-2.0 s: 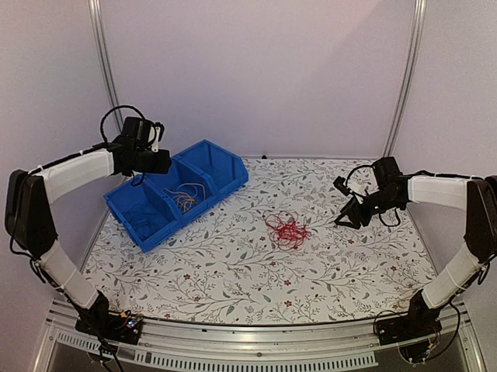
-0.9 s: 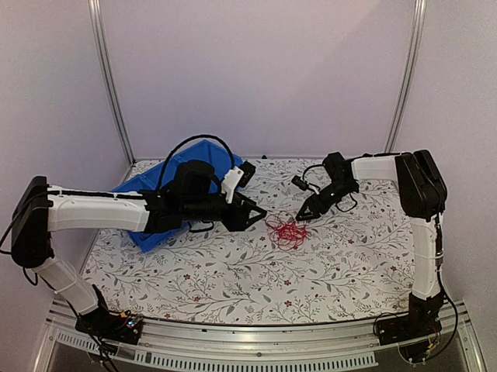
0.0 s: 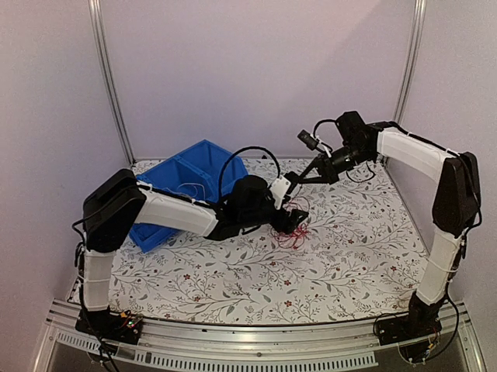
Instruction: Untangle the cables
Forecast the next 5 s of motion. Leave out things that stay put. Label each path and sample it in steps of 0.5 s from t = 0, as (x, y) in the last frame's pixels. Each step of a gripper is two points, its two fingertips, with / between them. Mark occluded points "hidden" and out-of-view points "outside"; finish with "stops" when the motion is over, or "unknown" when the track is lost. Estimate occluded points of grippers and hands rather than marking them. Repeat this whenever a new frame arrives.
red cable: (292, 222) (302, 195) (322, 168) (342, 154) (329, 204) (316, 225) (305, 233) (301, 235) (299, 203) (303, 135) (327, 112)
red cable: (290, 232) (293, 229) (295, 235) (293, 239) (277, 241) (272, 242) (272, 242) (272, 243) (277, 242) stops
red cable: (290, 233) (294, 231) (296, 237) (294, 241) (277, 244) (272, 244) (272, 244) (272, 244) (277, 244) stops
robot's left gripper: (289, 199)/(307, 215) (301, 202)/(308, 206) (296, 220)/(302, 223) (292, 221)/(299, 226) (277, 216)/(281, 220) (278, 214)/(282, 217) (278, 214)/(282, 218) (278, 214)/(283, 218) (285, 222)/(290, 225) (284, 229)/(288, 232) (274, 225)/(283, 231)
robot's right gripper: (298, 182)/(298, 182) (308, 124)/(308, 124) (381, 20)/(381, 19) outside (387, 108)/(387, 108) (372, 192)/(382, 181) (317, 214)/(322, 202) (305, 221)/(306, 217) (300, 173)/(300, 173) (329, 62)/(329, 62) (330, 54)/(330, 54)

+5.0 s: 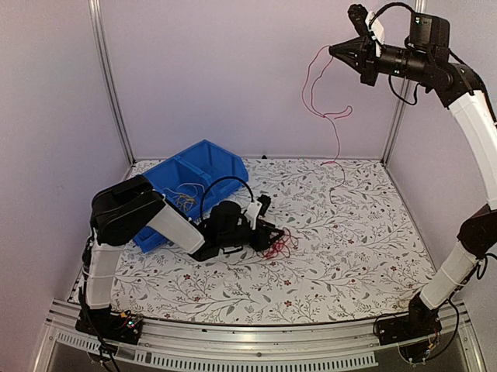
red cable: (328, 110) (306, 150) (303, 164) (305, 171) (302, 169) (296, 152) (262, 133) (242, 146) (228, 163) (228, 177) (228, 180)
red cable: (277, 244) (267, 238) (265, 239) (266, 242) stops
red cable: (277, 246) (269, 246) stops
robot's left gripper: (275, 227)/(283, 233) (262, 170)/(273, 177) (273, 135)/(288, 144) (252, 218)/(261, 216) (201, 233)/(216, 246) (219, 206)/(234, 229) (218, 251)/(233, 266) (236, 269)/(250, 285) (246, 282)/(259, 299) (257, 283)/(269, 300) (250, 283)/(262, 300)
robot's right gripper: (331, 51)/(331, 51) (317, 106)/(317, 106) (310, 119)/(310, 118) (311, 126)/(311, 126) (311, 129)/(311, 129) (307, 99)/(307, 99) (265, 75)/(265, 75) (236, 58)/(236, 58) (220, 130)/(227, 115) (238, 158)/(244, 130) (266, 192)/(270, 167)

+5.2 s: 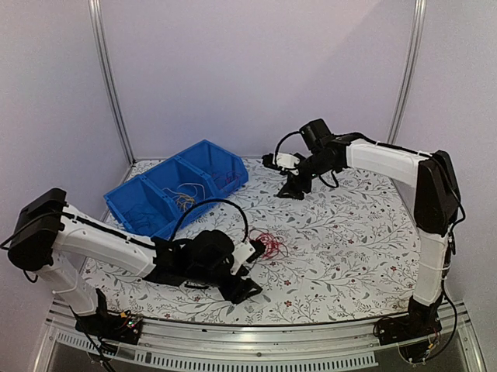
robot's left gripper: (247, 273)/(261, 290) (216, 210)/(234, 217) (211, 191)/(230, 193) (223, 171)/(241, 171) (224, 175)/(238, 176) (227, 175)/(234, 176) (229, 167)/(230, 167) (215, 159)/(227, 163) (212, 167)/(224, 174) (223, 169)/(227, 172) (221, 158)/(221, 159)
robot's right gripper: (278, 197)/(281, 175) (280, 219)/(281, 205) (280, 235)/(282, 223) (285, 236)/(287, 223) (287, 239)/(288, 226) (287, 241)/(288, 228) (287, 243)/(288, 230) (287, 243)/(289, 231) (288, 246)/(289, 234) (288, 249)/(290, 238) (288, 251)/(289, 241)

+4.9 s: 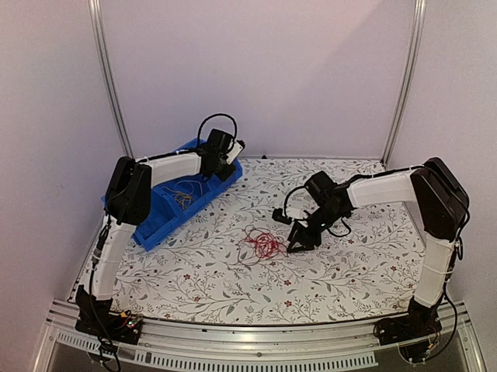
red cable: (223, 177) (219, 171) (211, 161) (199, 148) (196, 147) (190, 142) (197, 143) (213, 159) (215, 171) (215, 175) (215, 175)
robot's left gripper: (225, 166)/(225, 166) (201, 132)/(202, 132) (177, 124)/(177, 124) (154, 70)/(155, 70) (152, 72)/(152, 73) (143, 58)/(144, 58) (188, 98)/(188, 98) (202, 129)/(202, 129) (190, 156)/(191, 156) (182, 154)/(194, 158) (198, 139)/(214, 145)

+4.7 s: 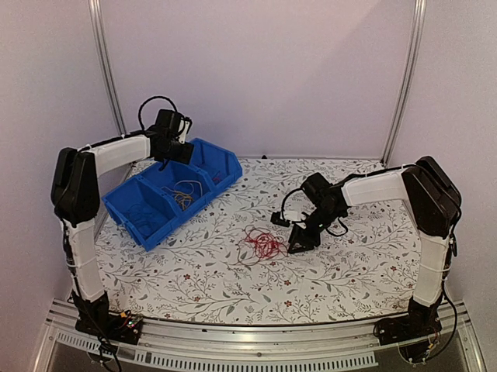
red cable: (263, 243) (263, 243) (263, 243) (263, 227) (264, 181) (248, 139) (248, 134) (260, 141) (265, 144) (266, 144) (267, 151)
red cable: (267, 246) (267, 246) (267, 246) (267, 246) (266, 244) (252, 225) (240, 218) (243, 223) (245, 222) stops
robot's left gripper: (178, 151)/(192, 154) (227, 204)/(240, 216) (237, 237)/(244, 246) (248, 203)/(248, 204) (256, 105)/(257, 106) outside outside (263, 38)/(263, 38) (265, 43)/(266, 43) (266, 44)/(267, 44) (266, 54)/(269, 54)
robot's right gripper: (290, 252)/(291, 243) (294, 239)/(296, 227) (294, 234)/(296, 221) (293, 219)/(295, 204) (288, 210)/(289, 196) (291, 221)/(293, 207) (286, 194)/(285, 179) (273, 166)/(274, 152) (273, 157)/(281, 146) (274, 150)/(282, 143) (278, 143)/(278, 142)

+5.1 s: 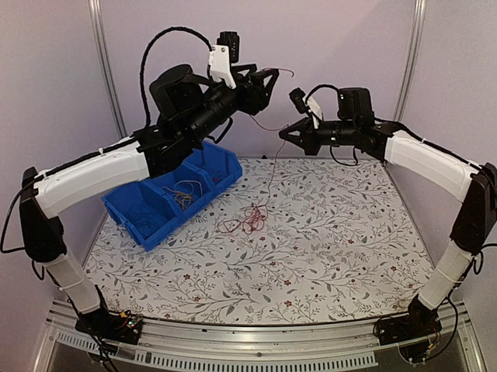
red cable: (268, 154) (311, 139) (301, 158) (298, 168) (297, 170) (339, 69) (324, 122) (311, 182) (300, 199) (295, 201) (292, 202)
red cable: (248, 220) (315, 210) (284, 231) (291, 230) (293, 232) (310, 238) stops
robot's left gripper: (257, 68)/(278, 72) (277, 161)/(296, 179) (294, 181)/(306, 191) (236, 179)/(257, 189) (299, 191)/(310, 201) (302, 240)/(303, 241) (279, 218)/(288, 228) (260, 173)/(279, 185) (292, 174)/(309, 188) (293, 172)/(306, 181) (295, 168)/(298, 170)
robot's right gripper: (281, 134)/(282, 134) (308, 72)/(309, 71) (310, 99)/(310, 99) (307, 121)/(307, 121) (301, 123)/(301, 123) (371, 5)/(371, 5) (334, 78)/(334, 77) (315, 145)/(315, 144) (300, 166)/(300, 165) (297, 168)/(298, 168) (297, 172)/(297, 172)

